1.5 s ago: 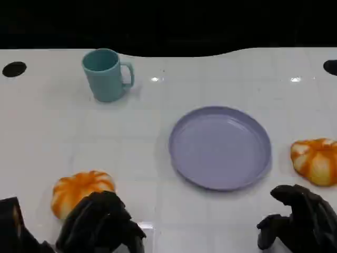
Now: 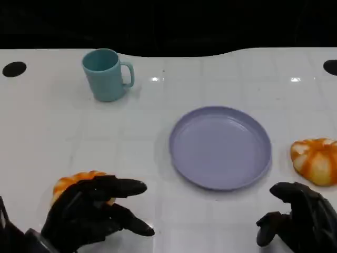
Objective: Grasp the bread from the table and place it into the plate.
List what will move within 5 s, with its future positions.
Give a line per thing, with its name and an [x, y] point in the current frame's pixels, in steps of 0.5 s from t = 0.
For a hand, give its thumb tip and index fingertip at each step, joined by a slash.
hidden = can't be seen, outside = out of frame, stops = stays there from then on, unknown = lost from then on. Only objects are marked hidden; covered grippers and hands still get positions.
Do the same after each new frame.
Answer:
orange and cream bread roll: [84, 196] [84, 196] [84, 196] [84, 196] [84, 196] [84, 195] [83, 184] [80, 177] [94, 165] [136, 145] [178, 125]
left robot hand: [153, 232]/[146, 187] [133, 225]/[138, 154] [116, 221]/[128, 131] [98, 219]/[116, 136] [87, 218]/[109, 162] [87, 213]/[103, 175] [93, 204]/[102, 169] [96, 194]/[99, 168] [109, 179]/[113, 157] [149, 159]/[155, 136] [190, 139]/[196, 116]
right robot hand: [261, 244]/[270, 190] [260, 244]/[270, 190] [260, 245]/[269, 190] [260, 247]/[269, 192] [259, 249]/[269, 194] [259, 249]/[267, 193] [258, 251]/[267, 195] [259, 250]/[267, 194] [259, 249]/[268, 193] [261, 249]/[270, 193] [263, 249]/[272, 193]

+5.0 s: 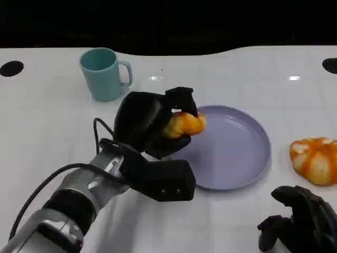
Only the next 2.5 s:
orange and cream bread roll: [178, 125] [201, 131] [218, 140] [213, 160] stops
left robot hand: [190, 139]/[196, 116] [206, 146]/[218, 119] [218, 149]/[235, 117] [214, 141]/[237, 92] [192, 155]/[212, 105] [158, 169]/[155, 195]

